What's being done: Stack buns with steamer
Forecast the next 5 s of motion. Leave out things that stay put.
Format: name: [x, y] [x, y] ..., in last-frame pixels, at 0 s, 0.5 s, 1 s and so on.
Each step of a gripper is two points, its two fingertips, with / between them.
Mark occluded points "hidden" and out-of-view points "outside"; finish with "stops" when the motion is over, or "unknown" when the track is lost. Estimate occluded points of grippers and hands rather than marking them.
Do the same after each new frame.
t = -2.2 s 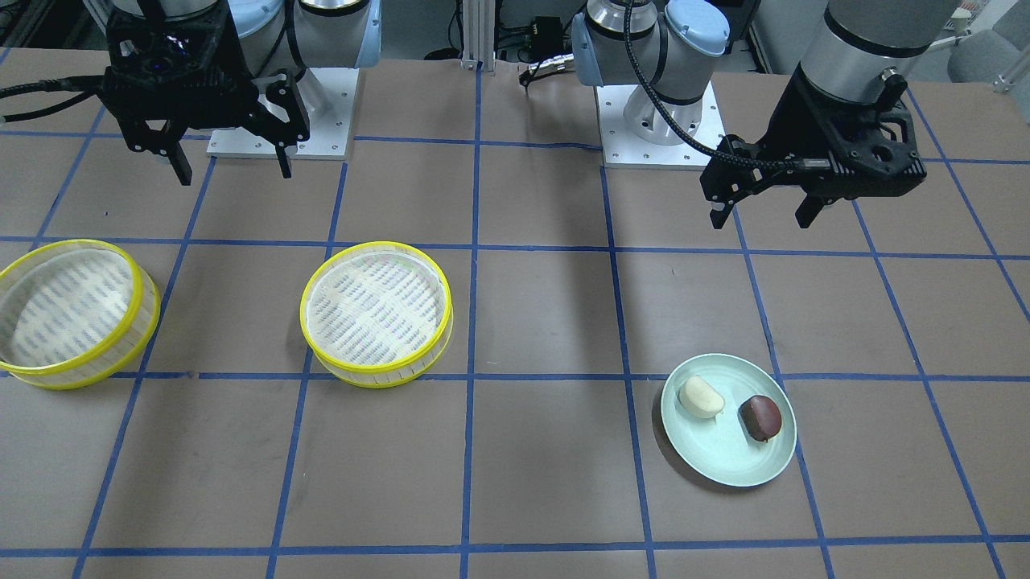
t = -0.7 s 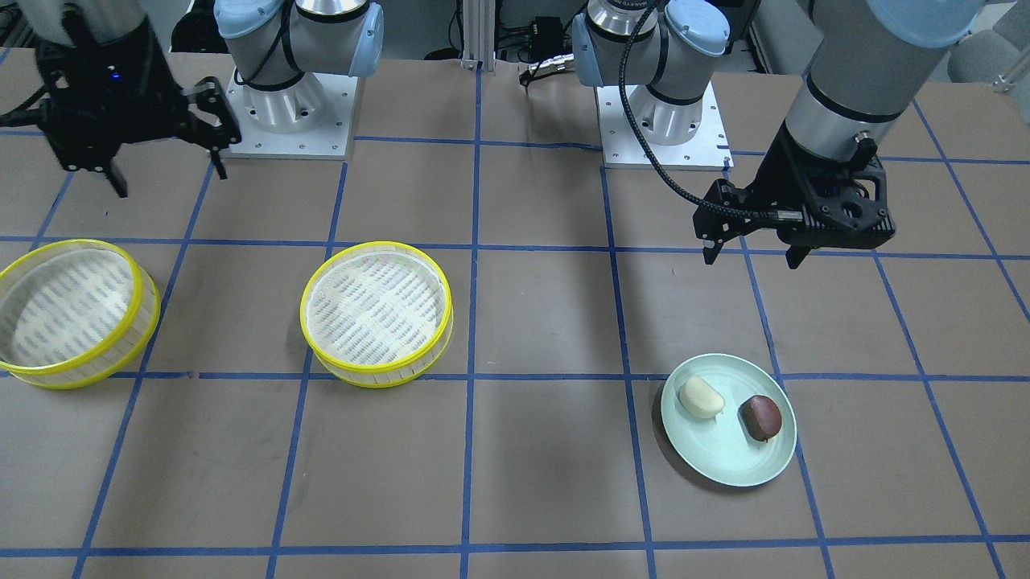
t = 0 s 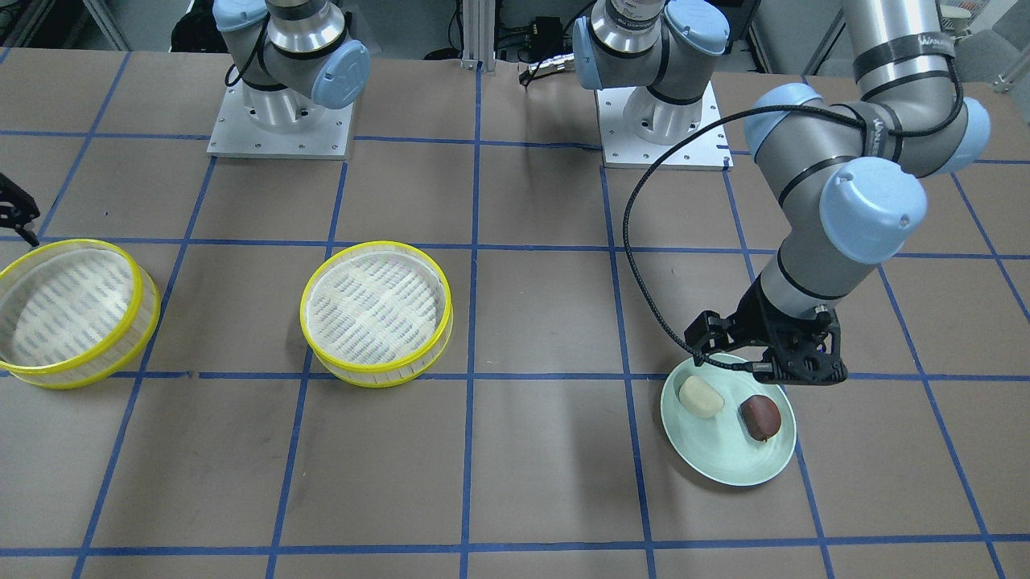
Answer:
yellow-rimmed steamer tray: [74, 314] [74, 314] [79, 303] [86, 285] [96, 268] [135, 256] [174, 245] [212, 233] [233, 238] [253, 242] [285, 251]
white bun: [700, 397] [700, 397] [706, 395] [716, 392] [726, 389] hidden hidden hidden hidden hidden [373, 336]
robot's left gripper: [763, 361]/[699, 359] [740, 408]/[681, 403] [731, 413]/[684, 410] [745, 411]/[734, 410] [736, 408]/[729, 408] [620, 382]/[615, 382] [493, 356]/[488, 356] [433, 327]/[429, 327] [420, 313]/[409, 313] [477, 328]/[422, 327] [641, 372]/[576, 375]
robot's right gripper: [35, 241]/outside [13, 307]/outside [12, 331]/outside outside [23, 307]/[16, 311] [117, 273]/[111, 275] [132, 266]/[126, 269] [134, 267]/[128, 269] [135, 268]/[129, 270] [146, 267]/[140, 269] [210, 271]/[204, 272]

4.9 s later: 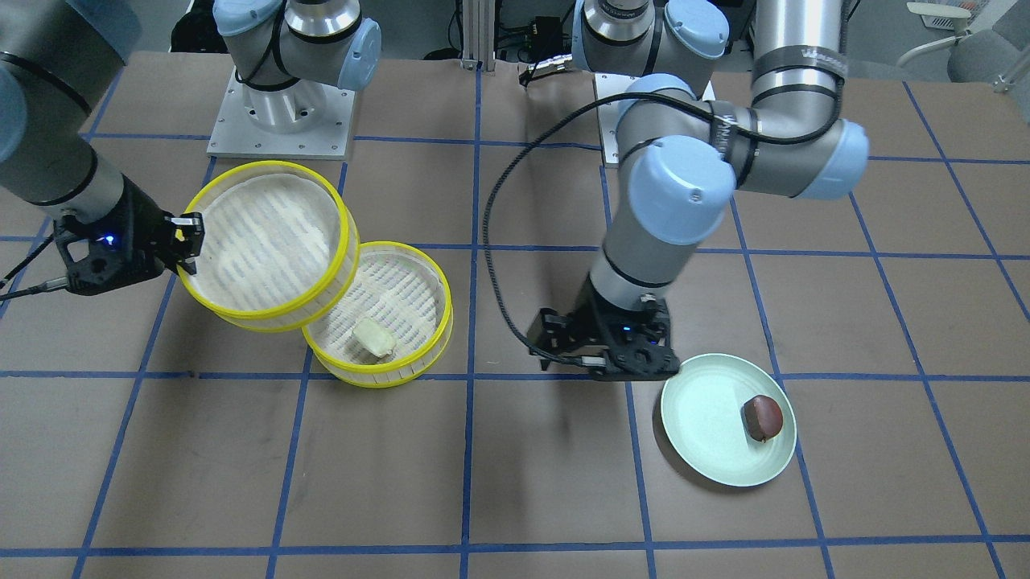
yellow-rimmed steamer tray: [269, 246] [348, 269] [366, 281] [370, 287] [372, 293] stops
brown bun: [761, 417] [761, 417] [761, 417] [761, 417] [761, 417] [761, 417] [761, 417] [667, 386] [545, 341] [480, 307] [427, 281]
robot's left gripper: [606, 364]/[541, 366] [759, 387]/[692, 386] [791, 396]/[727, 388] [802, 412]/[741, 397] [791, 419]/[735, 402] [768, 417]/[753, 412] [774, 416]/[764, 415] [692, 384]/[685, 384] [503, 315]/[496, 316] [420, 261]/[413, 261] [435, 261]/[404, 262]
robot's right gripper: [194, 269]/[188, 271] [277, 285]/[271, 286] [298, 297]/[292, 298] [296, 309]/[290, 310] [301, 311]/[295, 313] [310, 310]/[302, 311] [315, 301]/[271, 311] [286, 217]/[197, 234] [285, 163]/[196, 171] stops

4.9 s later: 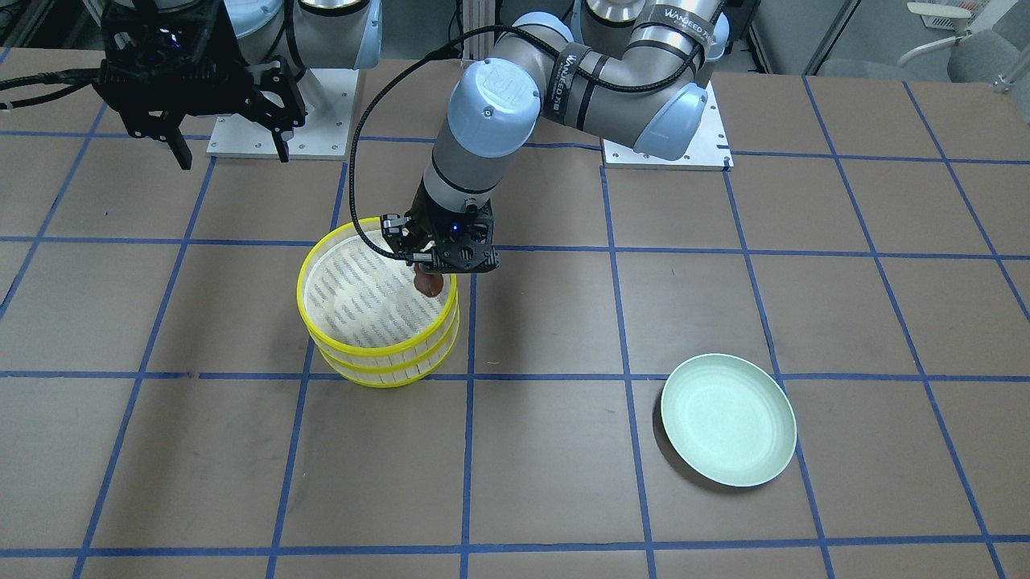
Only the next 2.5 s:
robot's left gripper: [428, 262]/[411, 262] [455, 257]/[393, 257] [570, 297]/[501, 300] [739, 287]/[663, 288] [790, 232]/[711, 233] [787, 223]/[708, 223]
robot's right gripper: [282, 159]/[193, 166] [278, 157]/[187, 164] [261, 152]/[167, 155] stops

